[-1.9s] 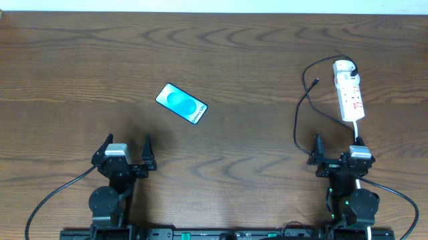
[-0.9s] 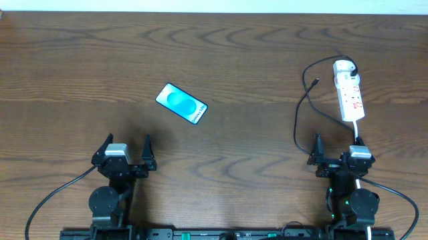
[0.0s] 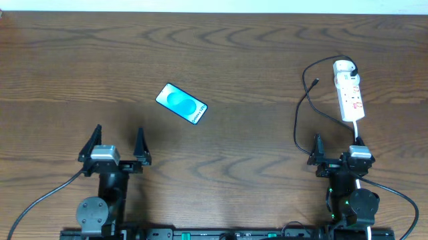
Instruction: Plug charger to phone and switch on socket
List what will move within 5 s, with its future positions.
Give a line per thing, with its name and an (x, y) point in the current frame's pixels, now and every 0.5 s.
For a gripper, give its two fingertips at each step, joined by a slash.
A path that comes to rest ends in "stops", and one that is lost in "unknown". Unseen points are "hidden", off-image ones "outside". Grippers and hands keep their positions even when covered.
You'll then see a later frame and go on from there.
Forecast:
robot's left gripper: (102, 127)/(141, 128) (110, 118)/(147, 119) (113, 137)/(149, 133) (147, 140)/(175, 130) (146, 112)/(178, 101) (145, 115)/(175, 101) (144, 101)/(174, 83) (148, 109)/(176, 94) (147, 110)/(175, 94) (153, 108)/(174, 84) (162, 108)/(184, 89)

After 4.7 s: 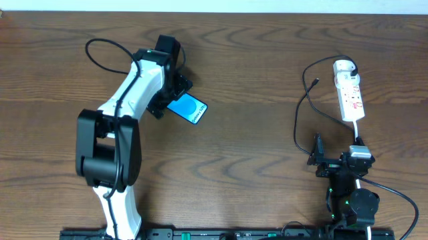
robot's left gripper: (161, 113)/(182, 92) (160, 114)/(182, 95) (160, 114)/(182, 96) (165, 107)/(185, 86) (172, 112)/(191, 91) (172, 112)/(190, 91) (173, 111)/(187, 95) (171, 111)/(189, 98) (170, 115)/(191, 101) (172, 115)/(190, 103) (174, 119)/(191, 106)

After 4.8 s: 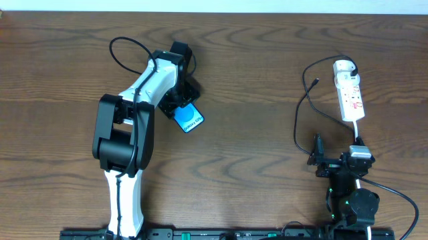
blue-screen smartphone: (181, 108) (196, 107) (210, 105) (217, 105) (219, 105) stops
robot's left gripper: (173, 116)/(191, 104) (173, 109)/(192, 95) (201, 113)/(219, 95) (214, 112)/(229, 92) (218, 112)/(233, 92) stops
robot's right gripper: (318, 135)/(355, 138) (318, 135)/(355, 138) (318, 135)/(355, 138) (318, 135)/(355, 138) (317, 135)/(354, 137) (307, 135)/(321, 139) (317, 117)/(339, 126) (301, 86)/(320, 76) (237, 90)/(257, 94) (223, 104)/(237, 111) (226, 104)/(230, 106)

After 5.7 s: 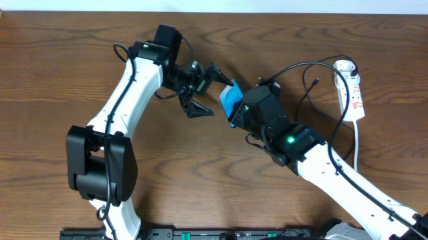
blue-screen smartphone: (235, 104) (250, 98) (244, 96) (236, 95) (229, 94) (225, 95) (227, 92) (224, 93) (213, 97) (214, 100) (229, 108)
robot's left gripper: (214, 112)/(234, 85) (136, 97)/(152, 74) (137, 127)/(156, 110) (154, 108)/(160, 88) (197, 102)/(210, 76) (214, 97)/(225, 70) (226, 93)/(230, 85) (229, 91)/(229, 90) (207, 95)/(208, 94) (212, 99)/(213, 98) (225, 110)/(225, 109)
robot's right gripper: (237, 105)/(237, 105) (254, 101)/(254, 101) (239, 100)/(239, 100) (236, 103)/(236, 103) (235, 101)/(235, 101) (231, 102)/(231, 102) (234, 98)/(234, 98) (233, 99)/(230, 107) (248, 120)/(253, 142) (252, 134)/(277, 147) (257, 144)/(286, 149)

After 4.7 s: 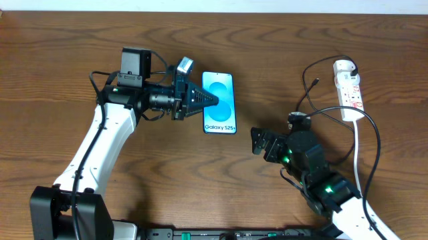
blue-screen smartphone: (219, 103) (237, 112) (238, 107) (233, 103) (226, 101) (223, 101) (225, 107) (227, 111) (227, 111) (226, 110) (214, 98)
robot's left gripper: (218, 103)/(218, 102) (239, 119)/(240, 119) (237, 106)/(237, 105) (229, 102)/(229, 101) (225, 99)/(226, 98) (223, 109)/(223, 108) (225, 110)/(225, 109) (225, 110)/(225, 109) (225, 110)/(225, 109) (224, 109)/(224, 108) (215, 98)/(215, 97)
robot's right gripper: (253, 130)/(280, 135) (261, 157)/(291, 162) (261, 157)/(291, 163) (261, 157)/(291, 163) (261, 157)/(291, 163) (257, 153)/(285, 161) (267, 154)/(270, 154) (281, 165)/(306, 169) (298, 116)/(319, 129) (289, 101)/(303, 110) (267, 124)/(269, 124)

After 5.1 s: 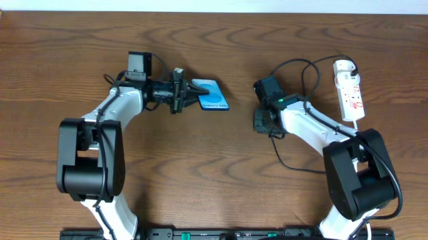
blue-screen smartphone: (211, 95) (209, 95) (209, 94) (210, 93) (214, 90) (237, 87) (238, 87) (238, 86) (248, 86) stops
black charger cable: (313, 119) (312, 118) (312, 118) (310, 120) (304, 131) (301, 131) (301, 131) (305, 135) (300, 133) (298, 131) (297, 130)
robot's left gripper: (209, 95)/(210, 94) (207, 94)/(207, 93) (207, 94)/(207, 93) (207, 94)/(207, 93) (212, 90)/(212, 89) (237, 87)/(237, 86) (236, 86)/(237, 85) (237, 86)/(237, 85) (247, 87)/(248, 86) stops
robot's right gripper: (261, 126)/(271, 127) (263, 110)/(278, 113) (267, 108)/(273, 109) (261, 113)/(261, 113) (257, 149)/(257, 149) (246, 148)/(246, 148) (245, 147)/(245, 147) (260, 159)/(260, 159) (250, 152)/(250, 152) (249, 144)/(249, 144) (243, 143)/(243, 143)

